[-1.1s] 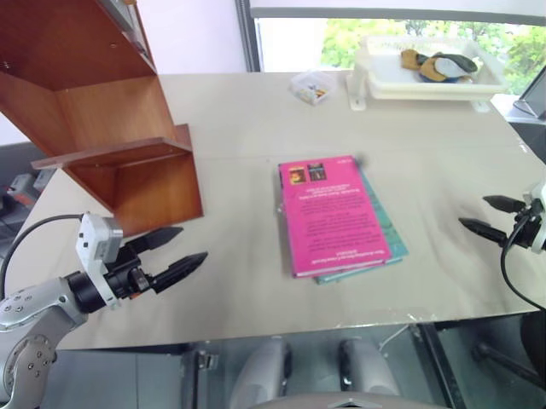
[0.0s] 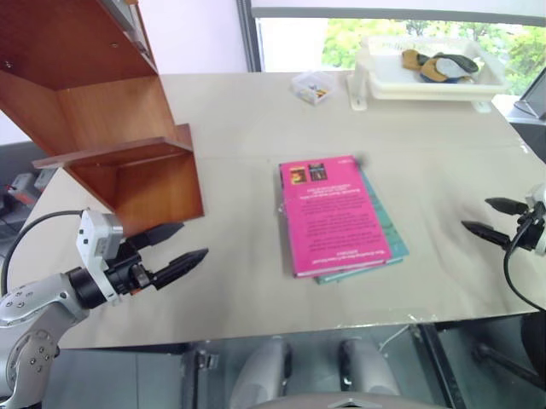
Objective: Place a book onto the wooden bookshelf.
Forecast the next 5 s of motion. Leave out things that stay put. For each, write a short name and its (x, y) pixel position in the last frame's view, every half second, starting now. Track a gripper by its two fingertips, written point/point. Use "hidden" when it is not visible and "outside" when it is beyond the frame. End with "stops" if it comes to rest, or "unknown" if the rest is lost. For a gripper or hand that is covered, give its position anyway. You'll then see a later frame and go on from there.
pink hardcover book: (333, 214) (333, 214) (333, 214) (334, 214) (339, 214) (337, 217) (321, 199) (336, 95) (362, 36) (273, 64) (185, 92)
left gripper: (184, 224)/(209, 250) (189, 222)/(213, 247) (242, 216)/(258, 234) (283, 208)/(287, 215) (312, 208)/(312, 224) (308, 215)/(306, 221) (292, 206)/(290, 207) (303, 117)/(298, 112) (319, 70)/(311, 58) (237, 91)/(229, 76) (155, 112)/(148, 95)
right gripper: (485, 199)/(461, 222) (486, 201)/(462, 224) (483, 203)/(464, 230) (494, 215)/(486, 253) (503, 223)/(495, 262) (507, 217)/(499, 256) (501, 203)/(494, 240) (463, 188)/(460, 222) (460, 181)/(456, 215) (442, 161)/(441, 192) (425, 141)/(426, 169)

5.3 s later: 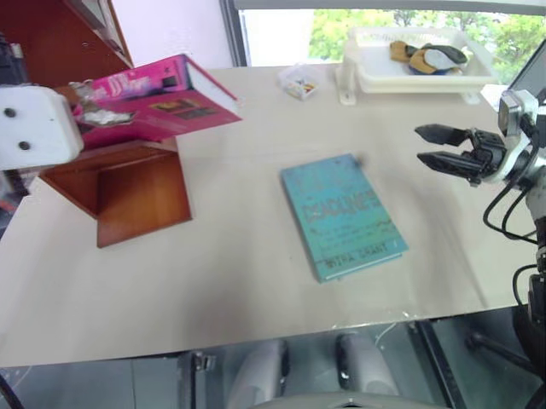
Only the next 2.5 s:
pink hardcover book: (132, 109) (87, 121) (96, 136) (100, 139) (104, 135) (113, 131)
left gripper: (106, 124)/(99, 106) (54, 141)/(47, 113) (25, 159)/(9, 127) (24, 160)/(1, 129) (111, 194)/(120, 197) (174, 221)/(206, 245)
right gripper: (415, 129)/(416, 155) (416, 117)/(428, 138) (419, 114)/(433, 135) (426, 120)/(439, 142) (446, 169)/(452, 195) (464, 214)/(462, 244)

